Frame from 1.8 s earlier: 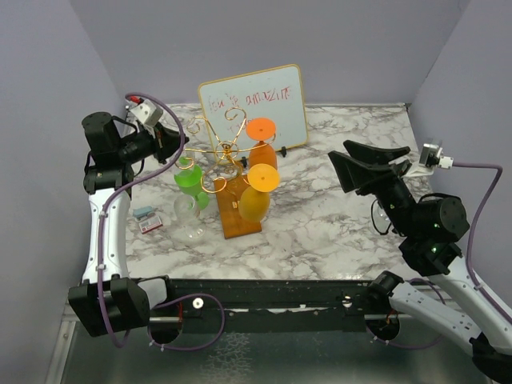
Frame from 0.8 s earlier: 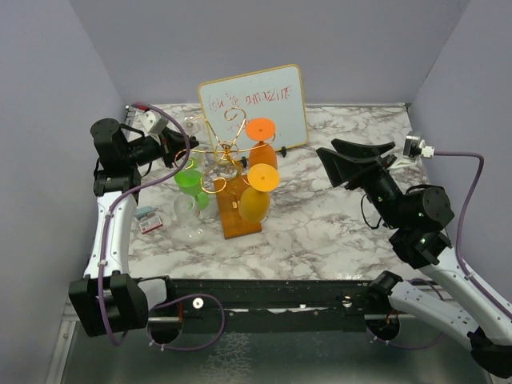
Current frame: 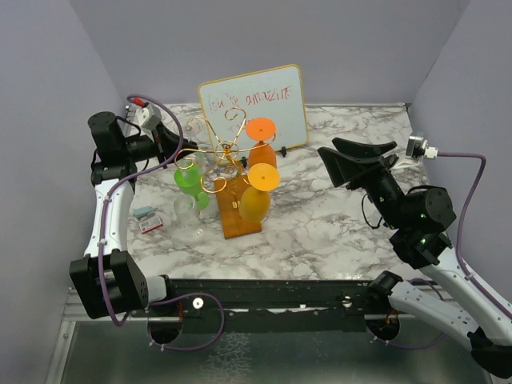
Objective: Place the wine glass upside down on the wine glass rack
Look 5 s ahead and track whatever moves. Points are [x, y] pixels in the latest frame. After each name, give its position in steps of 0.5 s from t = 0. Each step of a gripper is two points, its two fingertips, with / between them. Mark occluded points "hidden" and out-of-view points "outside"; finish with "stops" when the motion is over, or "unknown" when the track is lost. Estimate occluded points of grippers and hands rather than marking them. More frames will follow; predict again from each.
gold wire rack with wooden base: [231, 178] [231, 178] [229, 177] [227, 175] [227, 174] [226, 174] [226, 174] [226, 174] [225, 174] [222, 176] [220, 178]
clear wine glass: [202, 152] [207, 150] [209, 145] [207, 142] [205, 142] [205, 142] [205, 141] [205, 140] [198, 139] [194, 142] [190, 146]
orange wine glass: [262, 146] [262, 146] [260, 149] [258, 148] [258, 146] [258, 147] [257, 148] [258, 149] [257, 148] [254, 146] [250, 146]
yellow wine glass: [258, 194] [257, 194] [254, 194] [251, 194] [252, 192] [250, 193] stops
robot's left gripper: [197, 145]/[197, 145] [207, 143]/[207, 143] [208, 137]/[208, 137] [206, 132]/[206, 132] [205, 131]/[205, 131] [206, 133]/[206, 133] [206, 137]/[206, 137] [208, 128]/[208, 128] [201, 122]/[201, 122] [196, 126]/[196, 126] [190, 128]/[190, 128]
robot's right gripper: [321, 147]/[333, 138] [315, 150]/[327, 139] [312, 151]/[324, 140] stops

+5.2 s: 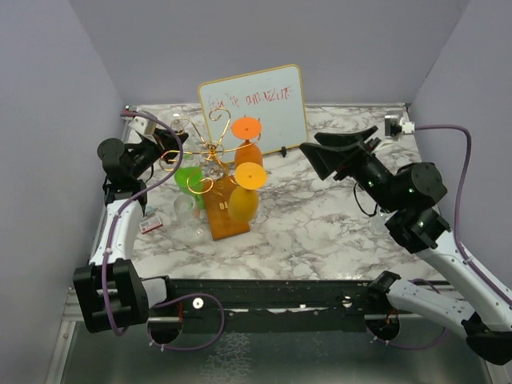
clear wine glass: [187, 147] [184, 150] [182, 151] [178, 155] [179, 155] [180, 154] [180, 154] [178, 156] [176, 159] [179, 155] [186, 150]
orange wine glass: [248, 146] [248, 146] [247, 146] [243, 148] [244, 148] [244, 147] [244, 147] [243, 145] [239, 138] [242, 135] [248, 132]
yellow wine glass: [246, 194] [246, 194] [248, 193] [251, 190] [251, 190] [252, 190] [252, 190] [252, 190] [253, 187] [255, 184] [259, 182]
robot's left gripper: [185, 131]/[187, 132] [181, 134]/[184, 136] [172, 136]/[184, 145] [159, 149]/[179, 156] [152, 156]/[177, 162] [146, 159]/[173, 165] [147, 161]/[174, 166] [148, 161]/[174, 166] [150, 161]/[176, 167] [153, 161]/[179, 169] [156, 162]/[182, 170]
robot's right gripper: [300, 144]/[314, 134] [271, 154]/[287, 147] [279, 153]/[294, 146] [280, 159]/[297, 152] [264, 162]/[280, 156] [248, 147]/[264, 147] [244, 139]/[254, 140] [243, 137]/[247, 138] [242, 136]/[244, 137] [250, 132]/[252, 133] [258, 130]/[259, 131]

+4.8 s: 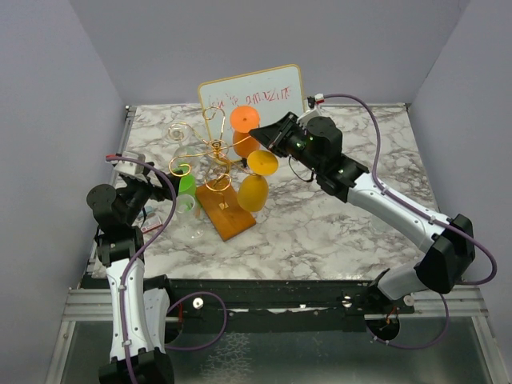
gold wire rack with wooden base: [221, 177] [228, 174] [236, 170] [240, 168] stops
clear wine glass: [182, 150] [190, 150] [197, 148] [200, 147] stops
orange wine glass: [246, 134] [252, 131] [259, 126] [263, 134] stops
yellow wine glass: [256, 183] [263, 181] [271, 178] [276, 174] stops
green wine glass: [184, 187] [184, 187] [184, 187] [184, 187] [184, 187] [184, 187] [184, 187] [184, 187] [175, 150] [167, 113] [173, 84]
robot's left gripper: [155, 162]/[181, 169] [157, 162]/[182, 170] [157, 162]/[183, 170] [158, 162]/[184, 170] [159, 162]/[184, 171] [153, 159]/[180, 166] [136, 161]/[159, 154] [154, 186]/[172, 177] [165, 175]/[165, 175] [138, 137]/[138, 137] [141, 78]/[141, 78]
robot's right gripper: [253, 131]/[255, 132] [260, 128]/[261, 129] [266, 125]/[268, 125] [272, 120]/[276, 122] [273, 110]/[283, 116] [290, 109]/[303, 116] [324, 142]/[342, 147] [332, 159]/[350, 164] [334, 163]/[351, 169] [340, 158]/[358, 165] [326, 155]/[344, 161]

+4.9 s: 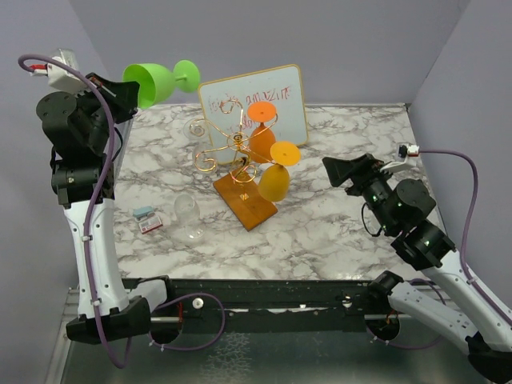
green wine glass: [160, 83] [256, 92] [313, 117] [321, 129] [321, 135] [327, 138] [314, 168] [293, 189] [278, 200] [277, 196] [274, 179]
robot's left gripper: [135, 82]/[135, 82] [217, 76]/[217, 76] [287, 105]/[287, 105] [292, 118]/[292, 118] [292, 123]/[292, 123] [281, 132]/[289, 143] [248, 143]/[265, 162] [232, 136]/[258, 151] [253, 148]/[275, 151] [278, 169]/[286, 169] [291, 178]/[291, 178]
robot's right gripper: [326, 157]/[345, 162] [316, 143]/[329, 147] [315, 132]/[312, 138] [345, 122]/[332, 130] [339, 120]/[332, 125] [343, 122]/[342, 122] [329, 150]/[329, 149] [288, 179]/[288, 178] [276, 190]/[276, 189] [276, 186]/[277, 185] [284, 190]/[285, 184]

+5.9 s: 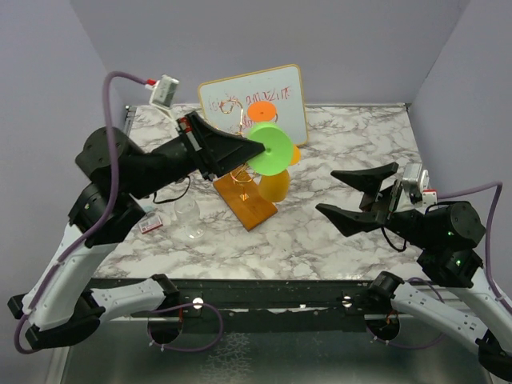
green wine glass: [268, 150] [218, 116] [222, 85] [201, 84] [212, 105] [221, 119] [228, 121] [234, 120] [230, 116] [223, 120] [228, 128]
robot's left gripper: [263, 143]/[263, 143] [222, 114]/[222, 114] [227, 68]/[227, 68] [206, 73]/[206, 73] [216, 93]/[216, 93] [217, 99]/[217, 99] [222, 100]/[222, 100] [229, 96]/[229, 96] [228, 93]/[228, 93] [219, 96]/[220, 94] [204, 104]/[212, 94]
robot's right gripper: [317, 202]/[330, 171] [312, 199]/[325, 169] [308, 200]/[321, 172] [303, 203]/[315, 175] [302, 204]/[313, 176] [302, 205]/[313, 178] [301, 205]/[312, 179] [299, 204]/[311, 178] [298, 204]/[310, 178] [297, 204]/[308, 179] [298, 194]/[313, 173]

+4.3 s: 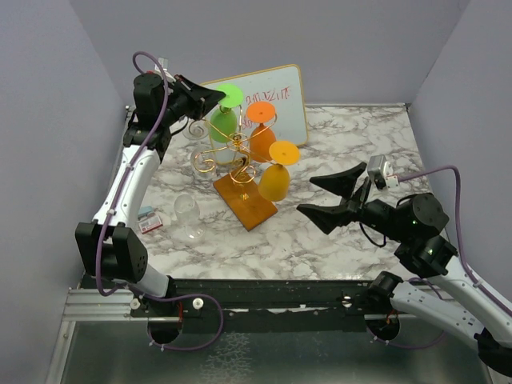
green wine glass: [225, 115] [222, 127] [231, 129] stops
clear ribbed wine glass: hidden hidden hidden hidden [383, 218] [382, 217] [373, 199] [369, 160] [370, 138] [374, 126] [374, 122]
robot's left gripper: [222, 93]/[223, 93] [212, 101]/[216, 95] [185, 108]/[201, 96] [169, 138]/[199, 138] [180, 140]/[211, 143] [192, 138]/[222, 145] [220, 134]/[245, 140] [269, 130]/[287, 133] [321, 131]/[339, 125] [351, 126]/[367, 120] [365, 129]/[379, 123]
robot's right gripper: [298, 204]/[309, 178] [297, 201]/[309, 177] [304, 183]/[324, 172] [344, 174]/[374, 182] [368, 183]/[388, 190] [372, 207]/[375, 209] [367, 188]/[368, 189] [371, 155]/[372, 155] [378, 141]/[379, 141] [383, 134]/[383, 133] [382, 132]/[382, 131]

